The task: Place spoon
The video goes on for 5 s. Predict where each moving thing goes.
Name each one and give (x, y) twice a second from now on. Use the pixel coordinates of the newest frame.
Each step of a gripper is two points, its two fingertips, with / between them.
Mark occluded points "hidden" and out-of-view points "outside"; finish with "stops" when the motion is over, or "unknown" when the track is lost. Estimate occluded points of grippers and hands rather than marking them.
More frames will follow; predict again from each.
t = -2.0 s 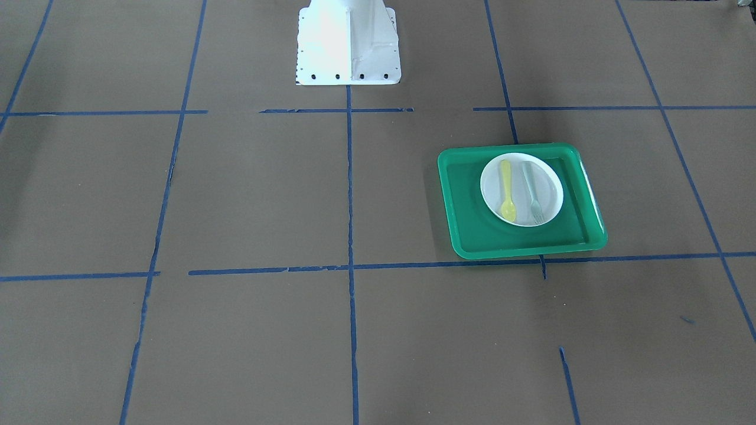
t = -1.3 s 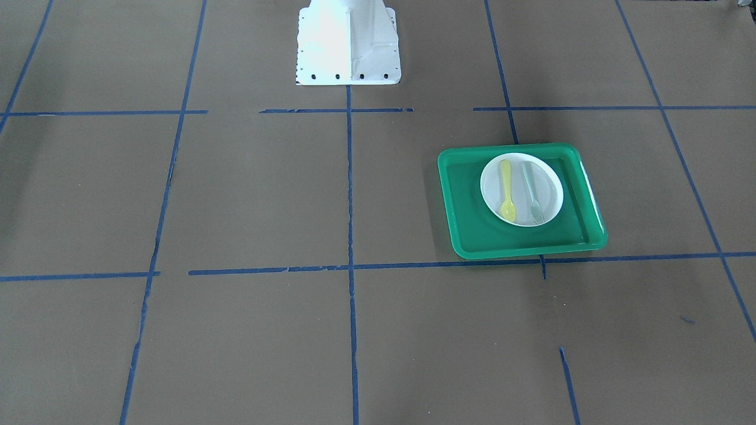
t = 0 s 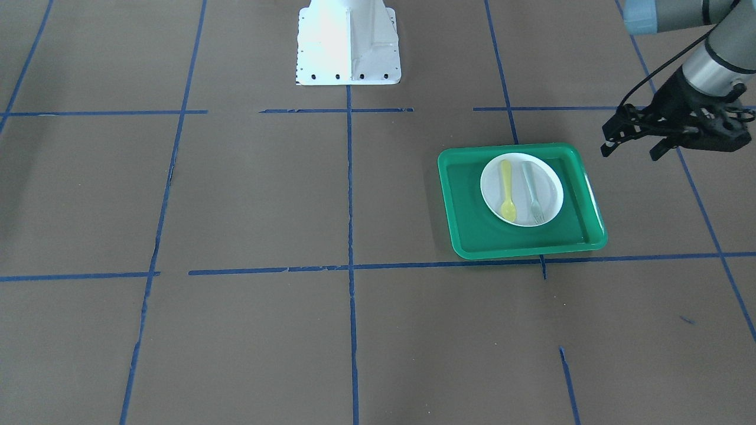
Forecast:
yellow plastic spoon: (507, 194) (507, 194) (507, 194) (507, 194) (507, 194) (507, 194) (507, 194) (508, 191) (510, 185) (512, 180) (506, 177)
robot's left gripper: (649, 158)/(604, 154) (560, 171)/(516, 171) (535, 187)/(497, 187) (529, 194)/(496, 193) (522, 199)/(495, 198) (519, 200)/(497, 199) (517, 200)/(498, 199) (514, 197)/(496, 196) (507, 195)/(500, 194) (507, 190)/(503, 189) (528, 172)/(525, 172)

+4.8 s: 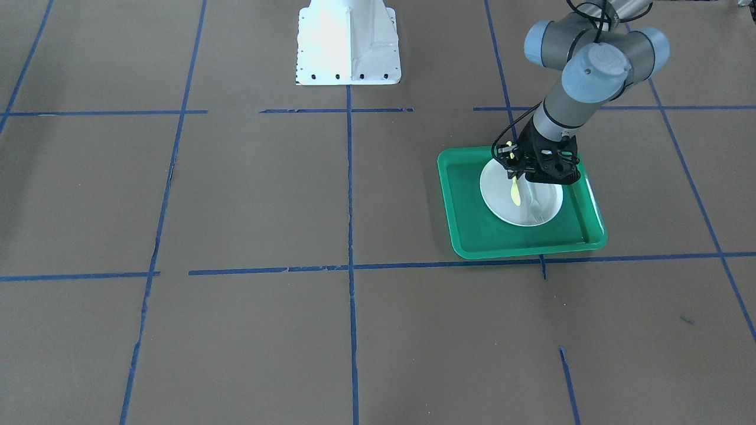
yellow plastic spoon: (513, 177) (498, 178) (484, 178) (478, 184) (475, 192) (471, 200) (468, 204) (465, 205) stops
robot's left gripper: (514, 179)/(510, 178) (534, 165)/(530, 165) (489, 171)/(485, 172) (467, 186)/(463, 186) (466, 194)/(462, 194) (469, 203)/(465, 203) (474, 203)/(461, 203) (487, 196)/(459, 197) (545, 191)/(501, 189) (671, 202)/(618, 192) outside/(738, 171)

